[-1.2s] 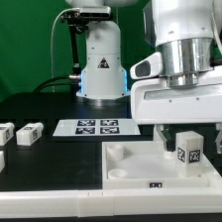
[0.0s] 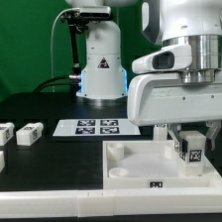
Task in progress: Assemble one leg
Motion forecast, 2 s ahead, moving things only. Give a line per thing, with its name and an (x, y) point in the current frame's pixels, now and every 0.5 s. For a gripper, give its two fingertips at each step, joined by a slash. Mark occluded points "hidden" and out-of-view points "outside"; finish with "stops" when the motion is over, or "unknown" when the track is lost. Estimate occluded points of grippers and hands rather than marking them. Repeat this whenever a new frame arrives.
white table leg with markers: (192, 153) (190, 153) (174, 154) (168, 154) (167, 154)
white square tabletop: (156, 164) (156, 165) (142, 164) (137, 164) (136, 163)
gripper: (186, 151)/(204, 149) (181, 151)/(201, 150) (163, 150)/(181, 151) (150, 148)/(181, 152) (148, 148)/(183, 153)

